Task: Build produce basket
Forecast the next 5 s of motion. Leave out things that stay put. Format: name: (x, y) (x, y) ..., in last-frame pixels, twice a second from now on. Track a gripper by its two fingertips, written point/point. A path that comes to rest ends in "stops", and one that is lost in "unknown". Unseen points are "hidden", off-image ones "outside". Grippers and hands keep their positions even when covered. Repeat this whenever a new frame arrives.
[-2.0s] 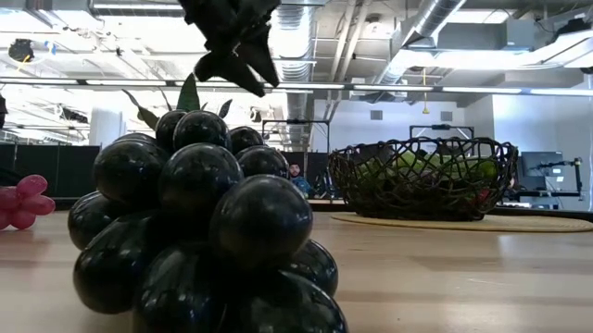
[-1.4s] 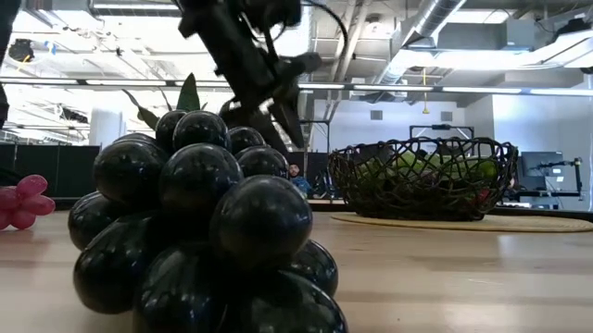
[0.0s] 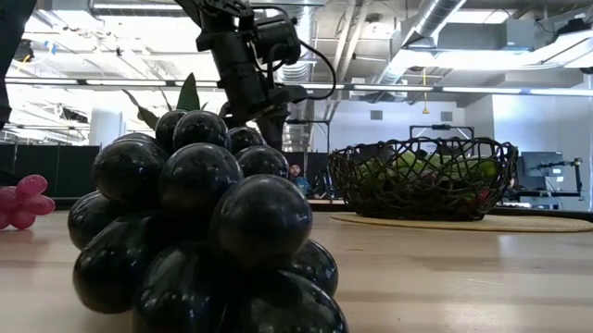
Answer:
small red grape bunch: hidden hidden hidden hidden hidden hidden hidden hidden (308, 145) (361, 73) (372, 98)
robot's left gripper: (261, 166)/(277, 161) (263, 166)/(278, 160) (262, 170)/(273, 167) (277, 162)/(266, 166) (287, 180)/(270, 189) (299, 194)/(282, 205) (284, 202)/(276, 207) (284, 196)/(284, 196) (311, 108)/(311, 108) (361, 24)/(361, 24) (371, 69)/(371, 69)

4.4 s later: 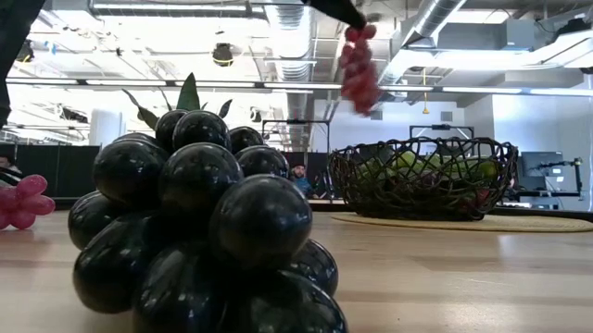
small red grape bunch: (359, 69) (371, 95) (382, 121) (393, 146) (395, 151) (396, 155) stops
robot's left gripper: (357, 26)/(357, 26) (365, 64)/(365, 64) (375, 109)/(375, 109) (371, 116)/(374, 114) (367, 71)/(377, 63) (309, 1)/outside outside outside outside outside outside

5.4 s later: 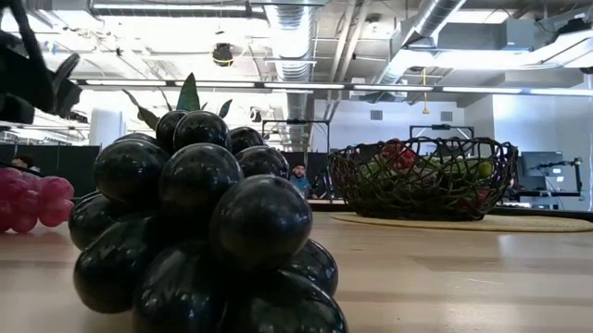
pink grape bunch with leaf: (26, 201) (46, 183) (46, 196) (46, 196) (44, 198) (52, 192) (160, 93) hidden hidden hidden hidden
robot's left gripper: outside (58, 121)/(57, 121) (108, 3)/(108, 2) (97, 90)/(76, 72) (85, 178)/(53, 176) (94, 199)/(78, 200) (178, 96)/(178, 96) outside outside outside outside

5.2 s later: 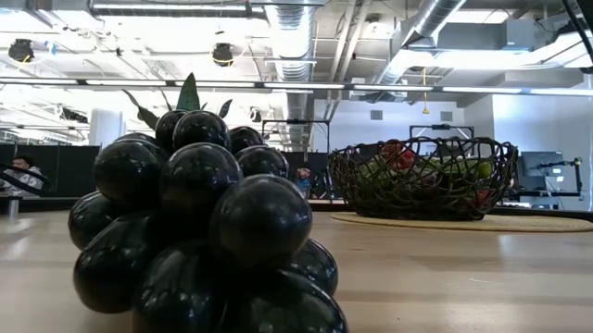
pink grape bunch with leaf: hidden hidden hidden hidden hidden hidden hidden hidden (391, 1) (432, 37) (481, 88)
robot's left gripper: outside outside outside outside outside outside outside outside outside (165, 8)/outside (180, 5)/outside
robot's right gripper: outside outside outside outside outside outside outside outside outside outside (473, 71)/(473, 71)

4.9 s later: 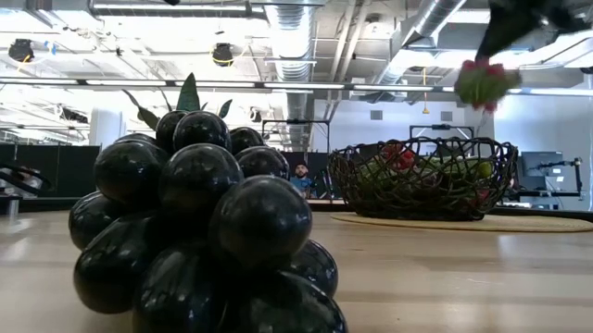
pink grape bunch with leaf: (486, 85) (461, 97) (456, 105) (428, 138) (447, 162) stops
robot's left gripper: (177, 3)/outside (189, 18)/(196, 9) (193, 20)/(200, 12) (193, 20)/(200, 12) (192, 20)/(199, 11) (192, 20)/(199, 11) (181, 7)/outside outside outside outside outside
robot's right gripper: (474, 57)/(474, 57) (456, 73)/(456, 73) (448, 81)/(448, 81) (423, 115)/(423, 115) (435, 148)/(435, 148) (436, 144)/(441, 144) (410, 85)/(421, 93) outside/(385, 15) outside outside outside

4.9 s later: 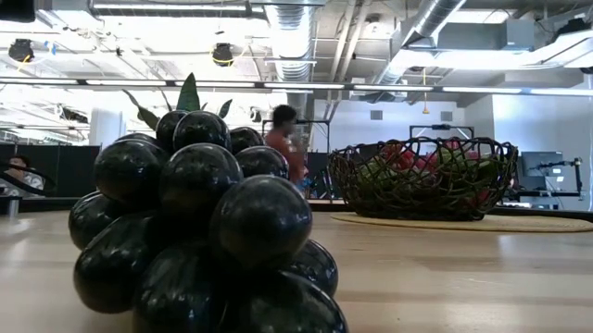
robot's left gripper: outside (55, 51)/(46, 30) (30, 56)/(17, 35) outside outside outside outside outside outside outside (56, 50)/(56, 50)

